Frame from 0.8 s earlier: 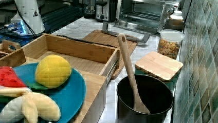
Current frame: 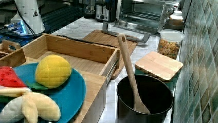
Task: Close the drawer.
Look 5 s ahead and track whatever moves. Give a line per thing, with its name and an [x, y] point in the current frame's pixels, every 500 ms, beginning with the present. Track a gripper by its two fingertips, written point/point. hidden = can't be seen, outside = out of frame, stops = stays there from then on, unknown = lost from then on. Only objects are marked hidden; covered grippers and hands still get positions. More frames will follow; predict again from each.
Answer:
wooden drawer with black handle: [72, 56] [72, 56] [72, 56] [72, 56] [72, 56] [71, 57] [70, 58] [68, 61] [57, 73] hidden hidden
black robot gripper: [108, 10]/[109, 9] [107, 15]/[108, 14] [106, 20]/[108, 20] [101, 30]/[103, 30] [96, 40]/[98, 39] [93, 42]/[95, 42] [89, 44]/[92, 44] [85, 48]/[87, 48] [73, 61]/[76, 60] [66, 69]/[69, 68] [66, 69]/[69, 68]

